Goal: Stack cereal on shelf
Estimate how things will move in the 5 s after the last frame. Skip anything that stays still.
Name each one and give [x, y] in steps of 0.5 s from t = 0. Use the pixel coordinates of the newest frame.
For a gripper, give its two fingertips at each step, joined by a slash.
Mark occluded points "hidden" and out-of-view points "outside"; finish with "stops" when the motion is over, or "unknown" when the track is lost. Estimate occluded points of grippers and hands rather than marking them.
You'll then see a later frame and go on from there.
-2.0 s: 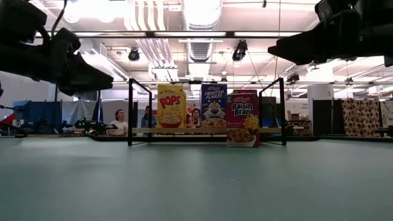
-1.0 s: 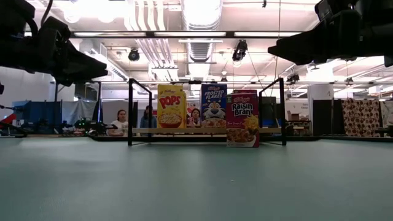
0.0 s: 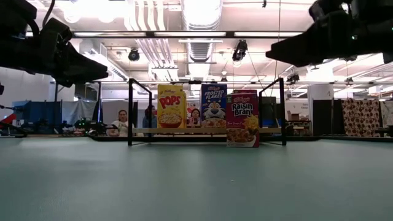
purple Raisin Bran cereal box: [243, 120] [243, 120] [243, 120] [243, 120] [243, 120] [243, 120] [243, 120] [247, 120] [251, 105] [251, 99] [251, 95]
robot's right gripper: [272, 48]/[266, 55] [260, 64]/[263, 68] [241, 72]/[249, 75] [240, 85]/[249, 89] [238, 94]/[246, 96] [235, 115]/[239, 115] [233, 113]/[236, 115] [241, 114]/[243, 115] [245, 99]/[245, 100] [249, 93]/[245, 93] [249, 91]/[246, 91]

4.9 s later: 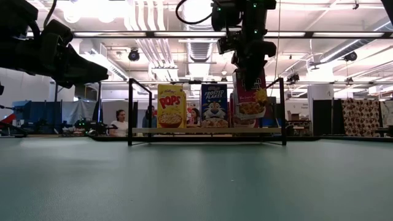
purple Raisin Bran cereal box: [251, 94] [253, 98] [249, 101] [249, 104] stops
robot's right gripper: [248, 90]/[244, 90] [250, 93]/[248, 94] [246, 95]/[244, 96] [246, 99]/[244, 100] [246, 100]/[243, 100] [246, 100]/[243, 100] [247, 100]/[244, 100] [250, 92]/[247, 92] [250, 75]/[253, 76] [254, 49]/[260, 53] [256, 21]/[260, 30]

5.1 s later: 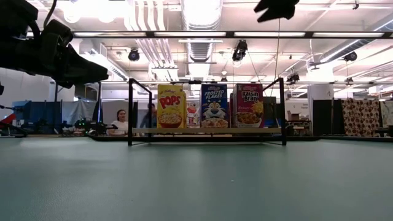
robot's right gripper: [254, 14]/[257, 24] [261, 15]/[262, 25] [286, 28]/[284, 38] [295, 40]/[293, 49] [295, 63]/[293, 70] [295, 65]/[293, 71] stops

